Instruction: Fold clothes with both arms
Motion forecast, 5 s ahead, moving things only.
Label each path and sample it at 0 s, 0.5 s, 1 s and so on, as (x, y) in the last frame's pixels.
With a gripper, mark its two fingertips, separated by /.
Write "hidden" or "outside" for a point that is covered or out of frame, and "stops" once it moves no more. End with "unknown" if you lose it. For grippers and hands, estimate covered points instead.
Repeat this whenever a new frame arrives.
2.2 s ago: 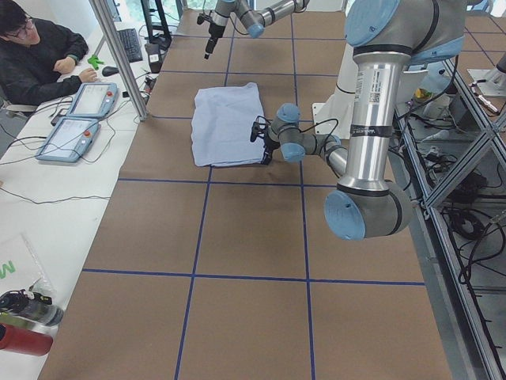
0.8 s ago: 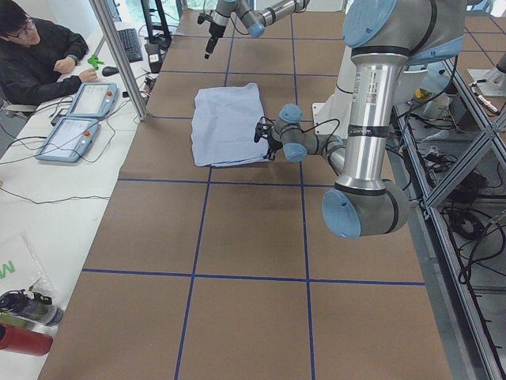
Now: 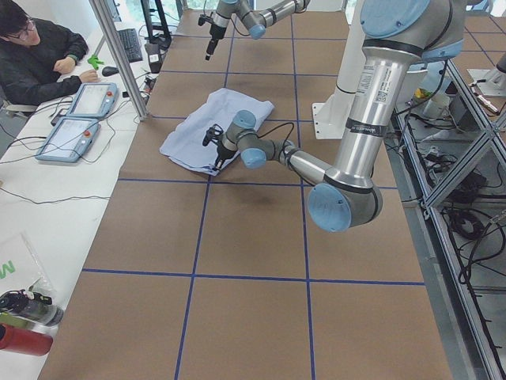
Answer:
robot's left gripper: (215, 170)/(215, 170) (175, 157)/(175, 157) (167, 141)/(167, 140) (169, 145)/(175, 135) (188, 139)/(196, 124) (217, 135)/(222, 119) (251, 139)/(250, 122) (268, 137)/(264, 122) (269, 134)/(266, 121) (261, 133)/(258, 120) (259, 132)/(256, 121)
robot's right gripper: (207, 61)/(211, 56) (208, 61)/(211, 56) (208, 61)/(212, 56) (211, 66)/(215, 61) (232, 82)/(240, 77) (242, 95)/(251, 91) stops

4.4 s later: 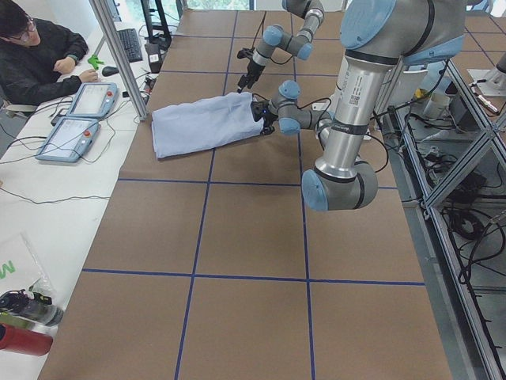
robot's left gripper: (262, 133)/(259, 120) (259, 132)/(256, 121) (258, 131)/(256, 123) (257, 124)/(257, 123) stops
robot's right gripper: (239, 94)/(248, 89) (239, 93)/(248, 89) (240, 94)/(249, 89) (245, 98)/(254, 94) (251, 103)/(260, 99) (249, 103)/(257, 99) (249, 104)/(257, 100) (248, 105)/(257, 101) (248, 106)/(256, 102) (247, 108)/(254, 105) (248, 106)/(250, 106)

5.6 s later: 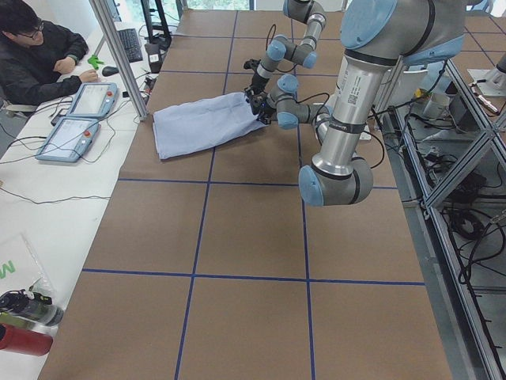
light blue shirt: (207, 124) (229, 118) (249, 112) (247, 114) (244, 115) (242, 114) stops
robot's left gripper: (258, 119)/(258, 119) (270, 100)/(270, 100) (280, 89)/(280, 88) (262, 97)/(262, 97) (238, 110)/(238, 110) (227, 124)/(227, 124) (222, 128)/(222, 127) (218, 128)/(220, 115) (220, 130)/(228, 115) (206, 157)/(220, 145) (195, 193)/(213, 179)
robot's right gripper: (248, 102)/(248, 101) (272, 78)/(272, 78) (284, 63)/(284, 63) (264, 75)/(265, 75) (242, 86)/(243, 86) (234, 97)/(234, 97) (228, 98)/(229, 98) (220, 83)/(227, 77) (226, 52)/(231, 43) (232, 21)/(232, 12) (245, 1)/outside

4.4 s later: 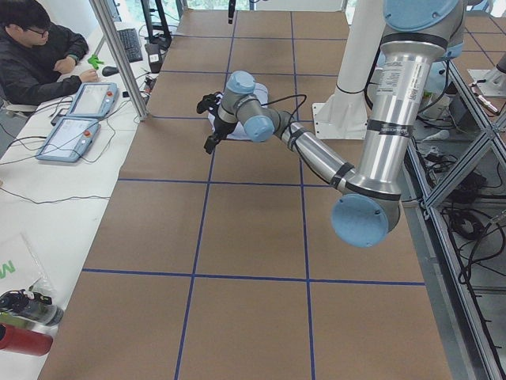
robot's left gripper: (208, 154)/(222, 141) (194, 187)/(213, 174) (204, 247)/(218, 224) (221, 283)/(232, 257) (232, 278)/(241, 250) (227, 271)/(237, 243) (226, 275)/(236, 247) (225, 277)/(236, 249) (228, 279)/(238, 251) stops
robot's right gripper: (231, 24)/(232, 16) (243, 2)/outside (254, 1)/outside (256, 2)/outside (256, 3)/outside (259, 4)/outside (261, 5)/outside (262, 7)/(261, 0) stops

